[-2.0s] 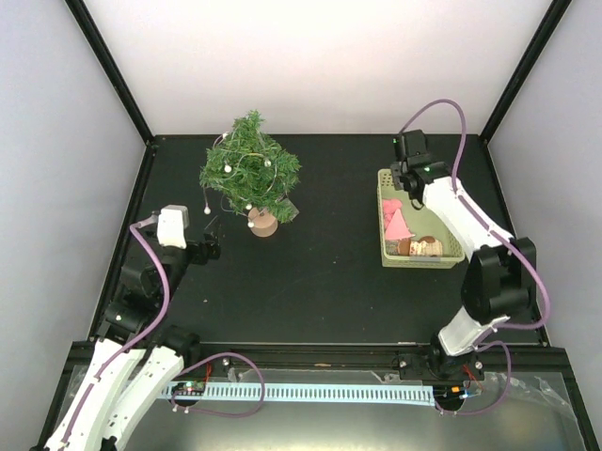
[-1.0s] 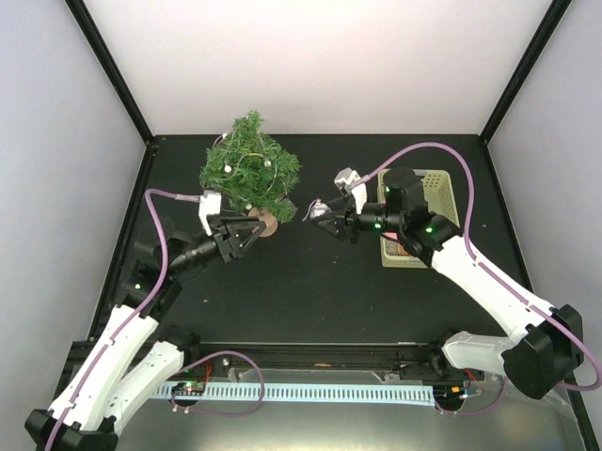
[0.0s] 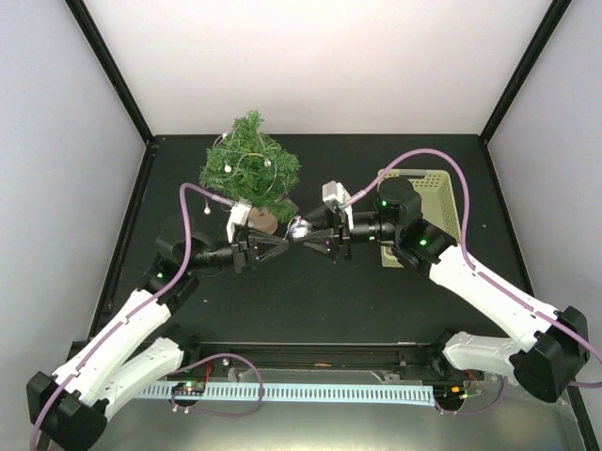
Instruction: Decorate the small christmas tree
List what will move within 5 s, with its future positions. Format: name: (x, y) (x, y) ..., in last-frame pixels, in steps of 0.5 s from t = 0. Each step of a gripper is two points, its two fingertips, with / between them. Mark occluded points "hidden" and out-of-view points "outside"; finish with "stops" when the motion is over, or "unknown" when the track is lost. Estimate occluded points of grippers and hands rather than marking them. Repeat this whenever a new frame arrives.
silver ball ornament: (300, 230) (301, 226) (294, 225) (289, 220) (288, 218) (289, 219) (288, 218) (291, 217) (291, 214) stops
robot's left gripper: (287, 244)/(287, 244) (275, 228)/(275, 228) (273, 223)/(273, 223) (274, 224)/(274, 224) (269, 220)/(269, 220) (266, 222)/(266, 222) (265, 220)/(265, 220) (266, 219)/(266, 219) (268, 219)/(268, 219) (268, 211)/(268, 211) (268, 213)/(268, 213)
robot's right gripper: (296, 241)/(297, 224) (295, 237)/(300, 221) (287, 235)/(293, 220) (282, 230)/(288, 215) (282, 226)/(289, 211) (283, 227)/(290, 212) (281, 227)/(289, 212) (284, 227)/(292, 211) (286, 222)/(295, 206) stops

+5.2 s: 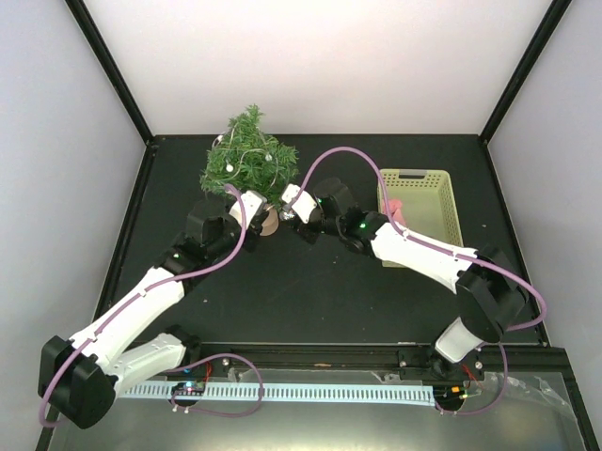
silver ball ornament: (288, 213) (291, 220) (295, 226) (301, 222) (304, 218) (303, 219) (302, 219) (302, 219) (301, 219) (295, 222) (288, 225)
robot's left gripper: (267, 213)/(267, 213) (269, 221)/(269, 221) (262, 215)/(273, 229) (264, 220)/(273, 226) (286, 221)/(285, 221) (287, 220)/(286, 219) (282, 214)/(282, 215) (284, 225)/(286, 229) (289, 225)/(289, 227) (276, 216)/(276, 216) (267, 210)/(267, 210)
robot's right gripper: (282, 223)/(290, 207) (287, 236)/(294, 220) (288, 238)/(296, 221) (294, 234)/(301, 216) (296, 230)/(303, 210) (295, 230)/(303, 210) (294, 231)/(301, 211) (294, 230)/(301, 210) (293, 230)/(301, 211) (289, 235)/(296, 217) (281, 234)/(288, 217)

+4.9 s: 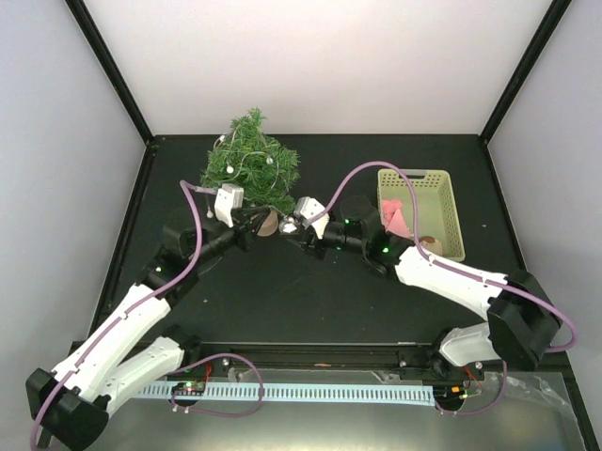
silver ball ornament: (289, 226) (284, 219) stops
robot's right gripper: (282, 235)/(289, 218) (276, 226)/(284, 210) stops

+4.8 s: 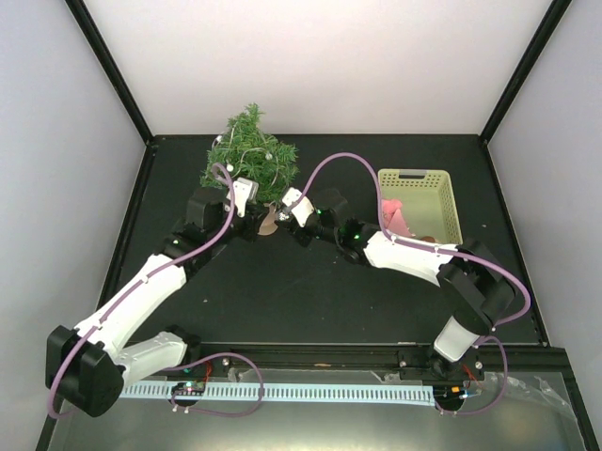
snowman ornament with brown hat: (420, 247) (420, 247) (420, 247) hidden (420, 247) (420, 247) (420, 247) (423, 237) (407, 226) (349, 240) (309, 266)
robot's left gripper: (264, 208)/(268, 210) (262, 206)/(267, 208) (255, 205)/(266, 211) (236, 207)/(265, 226) (225, 211)/(257, 229) (224, 211)/(256, 230) (223, 212)/(255, 231) (221, 211)/(254, 230) (223, 212)/(253, 229) (251, 213)/(265, 228) (252, 213)/(267, 232)
robot's right gripper: (276, 222)/(286, 208) (275, 224)/(287, 207) (277, 234)/(297, 205) (307, 212)/(338, 188) (389, 182)/(414, 177) (415, 209)/(431, 213) (421, 231)/(435, 243) (429, 228)/(432, 231) (428, 180)/(432, 183) (365, 172)/(368, 174) (342, 208)/(353, 208)

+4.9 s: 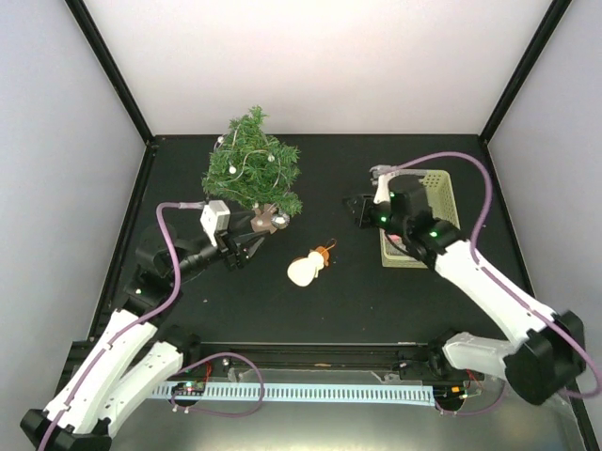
snowman ornament with brown hat: (309, 266) (309, 266) (307, 265) (297, 252) (294, 284) (286, 279) (283, 271) (279, 260) (276, 243) (273, 232) (282, 244)
robot's left gripper: (254, 213)/(269, 232) (232, 212)/(255, 231) (225, 211)/(249, 229) (233, 218)/(249, 231) (261, 242)/(264, 262) (269, 255)/(265, 276) (272, 245)/(271, 262) (273, 238)/(273, 238) (265, 218)/(265, 218) (264, 215)/(264, 215) (256, 213)/(260, 212)
robot's right gripper: (343, 200)/(354, 200) (316, 249)/(330, 253) (306, 265)/(317, 268) (304, 250)/(304, 250) (298, 279)/(298, 279) (296, 273)/(296, 273) (289, 263)/(289, 263) (289, 255)/(294, 241) (278, 250)/(296, 231) (257, 238)/(279, 221) (275, 242)/(275, 242)

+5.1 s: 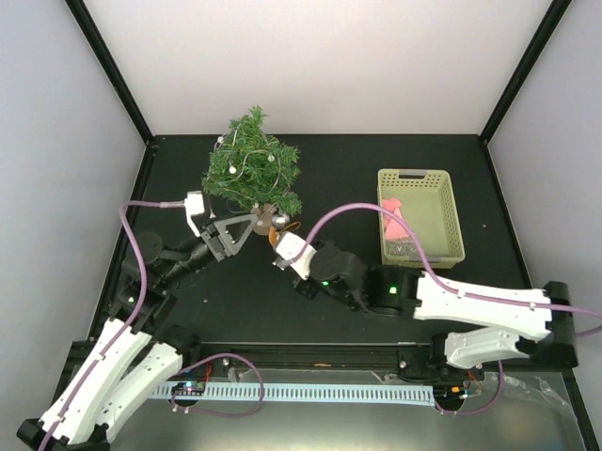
snowman ornament with brown hat: (286, 249) (291, 290) (289, 309) (287, 311) (287, 296) (288, 270) (282, 248) (266, 221) (267, 210) (268, 202) (268, 200)
robot's left gripper: (251, 214)/(257, 216) (271, 237)/(270, 252) (282, 261)/(277, 271) (283, 277)/(279, 283) (281, 280)/(281, 280) (279, 243)/(279, 243) (266, 211)/(266, 211) (250, 190)/(250, 190) (250, 177)/(250, 177) (251, 169)/(251, 169) (252, 169)/(252, 169)
robot's right gripper: (284, 252)/(284, 252) (300, 298)/(300, 297) (294, 314)/(294, 313) (292, 314)/(292, 313) (291, 312)/(291, 311) (293, 274)/(293, 273) (287, 252)/(287, 252) (270, 223)/(270, 223) (271, 211)/(271, 211) (272, 205)/(272, 205) (273, 201)/(273, 201)

